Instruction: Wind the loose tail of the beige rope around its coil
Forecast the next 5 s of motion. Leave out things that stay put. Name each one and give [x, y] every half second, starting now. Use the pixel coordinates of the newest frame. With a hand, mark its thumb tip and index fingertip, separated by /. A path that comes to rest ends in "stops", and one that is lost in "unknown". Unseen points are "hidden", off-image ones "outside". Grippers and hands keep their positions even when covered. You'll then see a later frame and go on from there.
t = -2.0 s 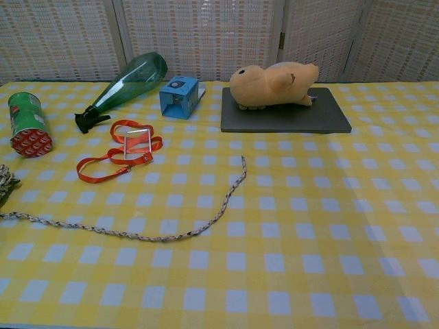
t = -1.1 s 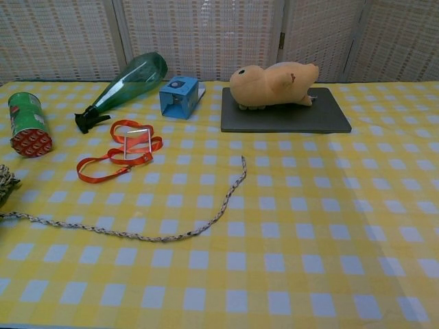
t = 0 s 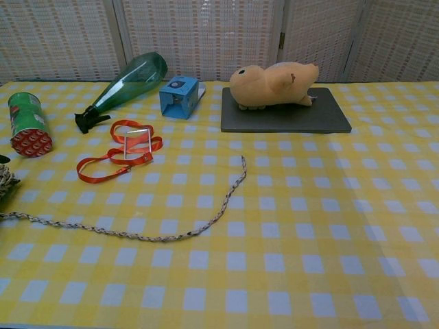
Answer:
beige braided rope coil: [75, 209] [74, 208] [71, 208] [70, 208] [67, 204] [56, 170] [56, 163] [55, 163] [53, 166] [52, 169] [52, 171]
right robot hand: outside outside outside outside outside outside [394, 128]/[360, 100] [264, 157]/[249, 147] [242, 179]/[231, 171] [235, 193]/[225, 185] [233, 195]/[229, 189]

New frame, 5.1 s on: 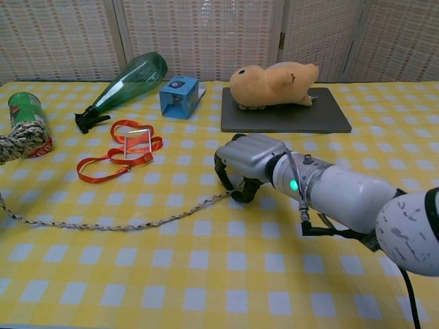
beige braided rope coil: [52, 171] [58, 151] [92, 115] [145, 107] [164, 89] [108, 41] [93, 45] [98, 53] [117, 67] [134, 70] [138, 63]
left robot hand: outside outside [58, 121]/[66, 86] [126, 123]/[140, 81] [149, 107]/[162, 60] [121, 30]/[117, 3] [97, 12]/[93, 0] [93, 51]/[87, 17] [114, 77]/[109, 39] [128, 91]/[125, 43] [131, 85]/[129, 32]
right robot hand: [233, 195]/[230, 189] [238, 180]/[235, 175] [231, 98]/[229, 92] [186, 1]/[183, 0] [213, 13]/[210, 12] [274, 80]/[274, 72] [311, 165]/[309, 160] [252, 143]/[250, 137] [180, 49]/[178, 41] [174, 9]/[171, 1] [206, 16]/[202, 9]

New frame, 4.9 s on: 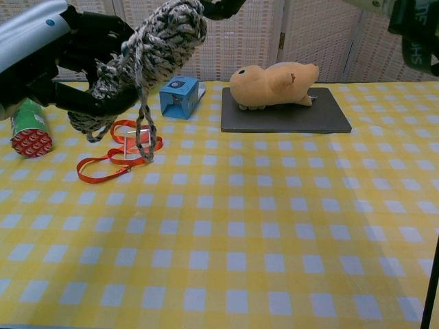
beige braided rope coil: [145, 67] [108, 47] [72, 14] [68, 13] [75, 27] [89, 48] [113, 67] [132, 71] [134, 58] [110, 36] [87, 26]
left robot hand: [133, 97]/[133, 40] [122, 36]/[113, 3] [86, 0]/[81, 0] [80, 0]/[75, 0] [77, 18]/[70, 3] [91, 57]/[81, 18] [113, 86]/[109, 41] [127, 95]/[127, 49] [127, 85]/[126, 33] [117, 48]/[105, 11] [102, 8]/[95, 0]
right robot hand: [199, 7]/[195, 0] [233, 54]/[233, 47] [252, 122]/[250, 114] [249, 151]/[248, 144] [234, 155]/[233, 148] [192, 114]/[190, 106] [140, 50]/[137, 41] [140, 17]/[138, 9] [169, 7]/[168, 4] [192, 36]/[191, 28] [199, 68]/[199, 60]

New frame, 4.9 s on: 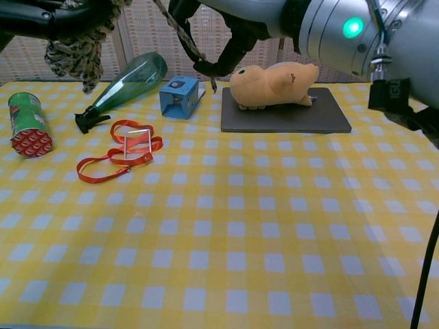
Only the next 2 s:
beige braided rope coil: [91, 29] [72, 14] [63, 27] [53, 32] [47, 29]
left robot hand: [108, 10]/[99, 0] [79, 0]/[75, 0] [66, 33]/[57, 4] [56, 49]/[40, 5] [52, 45]/[33, 3]
right robot hand: [195, 66]/[195, 58] [211, 77]/[211, 69] [318, 72]/[319, 64] [383, 70]/[384, 62] outside

